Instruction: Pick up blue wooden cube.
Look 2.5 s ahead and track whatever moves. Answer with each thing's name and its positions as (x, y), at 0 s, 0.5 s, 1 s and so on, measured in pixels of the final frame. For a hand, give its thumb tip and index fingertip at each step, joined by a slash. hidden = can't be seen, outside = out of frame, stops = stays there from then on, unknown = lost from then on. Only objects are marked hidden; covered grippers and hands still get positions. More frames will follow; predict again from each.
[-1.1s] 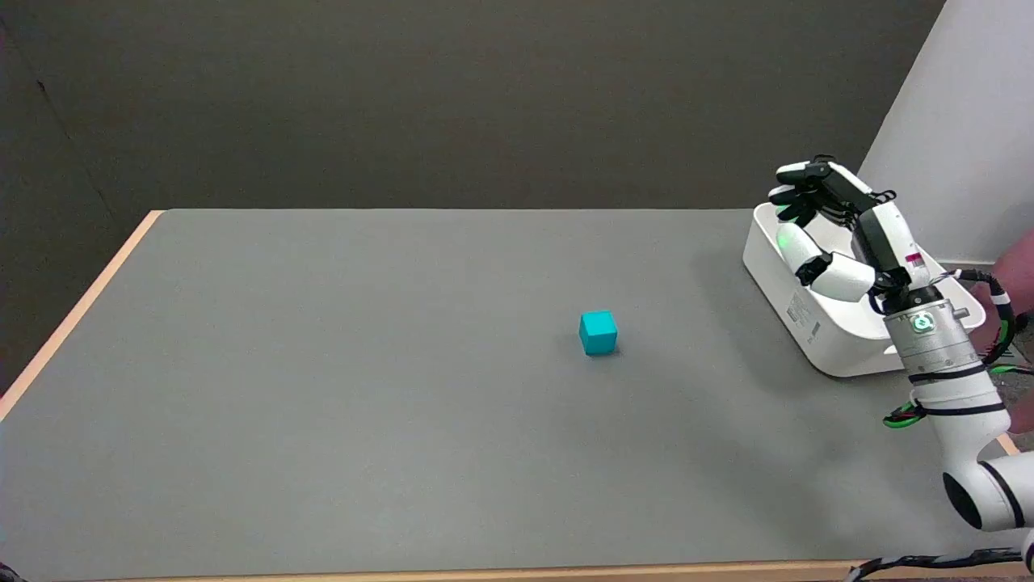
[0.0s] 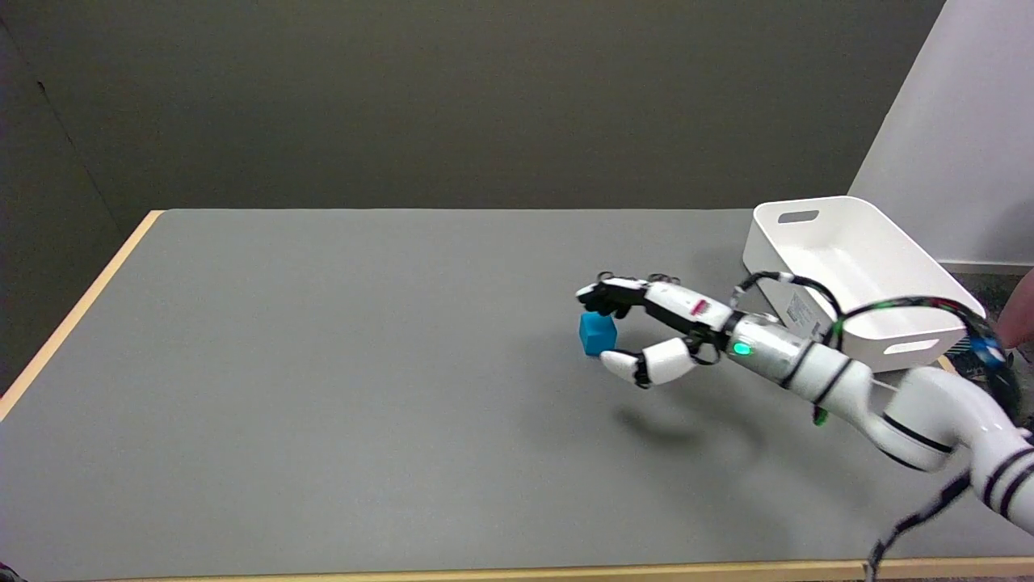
white robot hand: (603, 356)/(578, 297) (557, 327)/(538, 268) (566, 330)/(551, 272) (576, 336)/(564, 280) (586, 348)/(575, 294) (586, 362)/(590, 323)

